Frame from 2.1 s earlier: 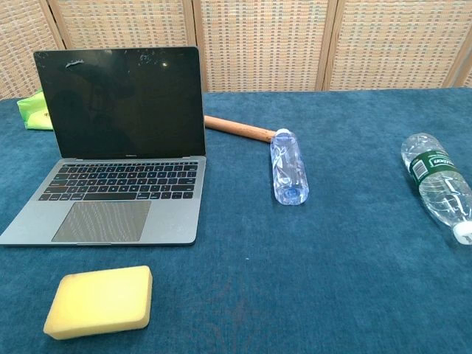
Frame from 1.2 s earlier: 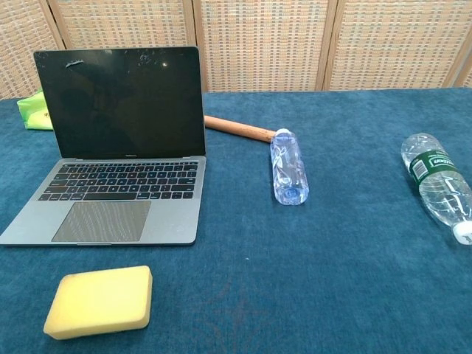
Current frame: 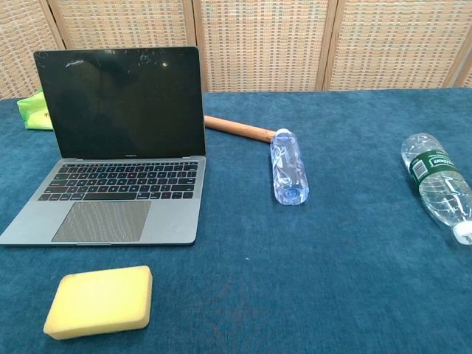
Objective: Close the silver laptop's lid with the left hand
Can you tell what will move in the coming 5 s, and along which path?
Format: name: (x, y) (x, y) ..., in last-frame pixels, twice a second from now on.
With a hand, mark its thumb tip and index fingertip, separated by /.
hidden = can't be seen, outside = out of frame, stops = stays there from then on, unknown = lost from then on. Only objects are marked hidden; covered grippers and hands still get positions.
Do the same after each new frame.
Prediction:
five-fingered robot hand: outside outside (8, 86)/(47, 18) (45, 81)/(78, 23) (71, 36)/(100, 11) (81, 44)/(110, 28) (86, 50)/(113, 38) (79, 47)/(107, 37) (77, 44)/(106, 35) (79, 48)/(108, 43) (79, 47)/(107, 50)

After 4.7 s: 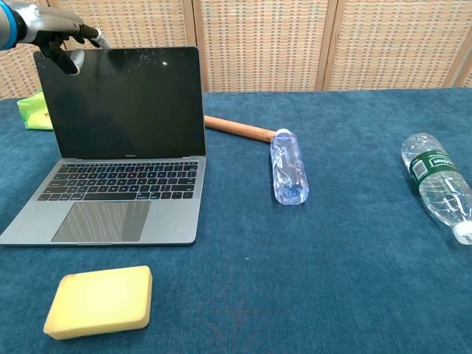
silver laptop: (116, 148) (115, 148) (114, 148) (113, 148) (111, 150) (108, 156) (108, 169) (109, 192) (106, 200) (109, 202) (111, 203)
five-fingered robot hand: (80, 51)/(108, 49) (78, 44)/(105, 50) (73, 35)/(103, 50) (70, 32)/(102, 52) (62, 33)/(98, 57) (48, 46)/(90, 72) (42, 66)/(88, 93) (32, 108)/(80, 134) (36, 157)/(79, 177) (45, 195)/(82, 212) (45, 184)/(80, 181)

